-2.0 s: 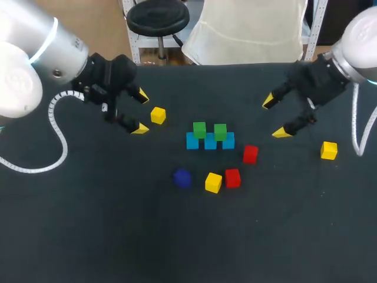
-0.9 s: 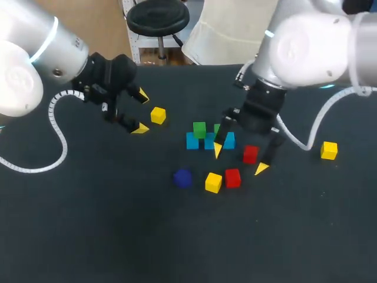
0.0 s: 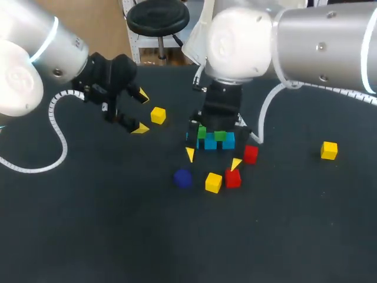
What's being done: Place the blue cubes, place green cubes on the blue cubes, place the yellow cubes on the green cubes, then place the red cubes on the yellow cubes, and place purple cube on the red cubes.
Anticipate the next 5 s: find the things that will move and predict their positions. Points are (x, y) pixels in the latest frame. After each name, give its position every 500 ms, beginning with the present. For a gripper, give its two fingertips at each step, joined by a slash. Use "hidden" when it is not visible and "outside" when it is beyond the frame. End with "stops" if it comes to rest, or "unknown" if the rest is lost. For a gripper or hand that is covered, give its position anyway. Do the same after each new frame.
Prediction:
yellow cube: (213, 183) (213, 183) (213, 183) (213, 183) (213, 183) (213, 183) (213, 183) (213, 183) (213, 183) (214, 163) (217, 148)
robot's right gripper: (229, 168)/(193, 160) (227, 185)/(190, 175) (224, 195)/(191, 186) (222, 189)/(200, 183) (221, 184)/(204, 180) (220, 183)/(204, 179) (223, 184)/(207, 179) (222, 185)/(208, 179) (219, 184)/(207, 179) (221, 162)/(210, 156) (224, 152)/(216, 143)

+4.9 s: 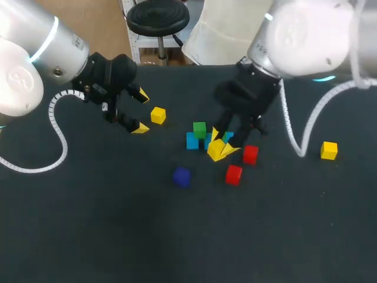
yellow cube: (217, 150) (220, 141) (217, 136) (217, 129) (216, 126) (213, 125) (212, 123) (211, 121) stops
robot's right gripper: (222, 153)/(215, 144) (224, 144)/(219, 135) (222, 139)/(215, 130) (222, 132)/(216, 123) (219, 130)/(217, 120) (215, 129)/(215, 119) (214, 127)/(215, 118) (214, 126)/(214, 117) stops

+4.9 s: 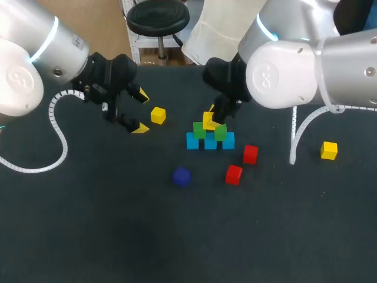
yellow cube: (329, 150) (329, 150) (329, 150) (329, 150) (329, 150) (329, 150) (329, 150) (329, 149) (327, 146) (312, 130) (276, 106)
robot's right gripper: (212, 125)/(213, 116) (213, 128)/(214, 113) (241, 122)/(242, 96) (294, 136)/(297, 109) (324, 152)/(332, 125) (339, 159)/(346, 130) (337, 160)/(342, 132) (333, 159)/(335, 135) (331, 152)/(332, 143) (317, 134)/(318, 125) (281, 109)/(281, 99)

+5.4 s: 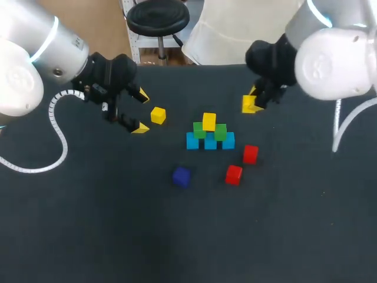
yellow cube: (249, 104) (238, 113) (228, 120) (224, 122) stops
robot's right gripper: (254, 108)/(254, 98) (236, 121)/(237, 111) (231, 124)/(232, 115) (228, 126)/(228, 117) (228, 126)/(228, 117) (226, 127)/(227, 118) (226, 126)/(227, 117) (226, 126)/(227, 117) (226, 127)/(226, 118) (225, 132)/(227, 111) (251, 120)/(255, 95)

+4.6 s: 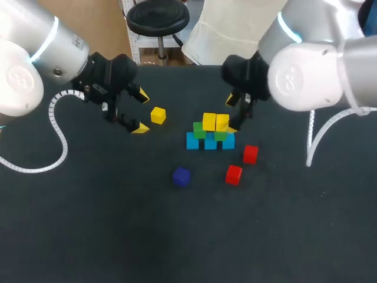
robot's left gripper: (146, 101)/(146, 129) (146, 101)/(146, 129) (146, 101)/(146, 129) (155, 97)/(147, 126) (160, 91)/(146, 118) (160, 94)/(143, 118) (161, 97)/(144, 118) (159, 103)/(150, 113) (158, 104)/(155, 108) (162, 95)/(144, 114) (163, 97)/(144, 117)
robot's right gripper: (227, 130)/(230, 106) (264, 121)/(268, 95) (280, 128)/(283, 101) stops

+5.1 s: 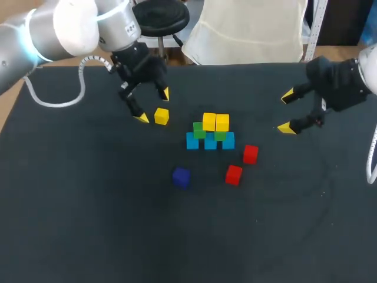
yellow cube: (161, 116) (161, 116) (161, 116) (161, 116) (161, 120) (168, 119) (172, 118) (179, 117) (185, 118) (189, 118) (193, 120)
robot's left gripper: (166, 100)/(148, 121) (167, 108)/(153, 129) (163, 110)/(150, 132) (165, 107)/(153, 129) (164, 113)/(159, 121) (169, 112)/(165, 119) (174, 109)/(172, 117) (181, 107)/(180, 116) (185, 109)/(185, 118) (190, 109)/(189, 118) (194, 111)/(193, 120)

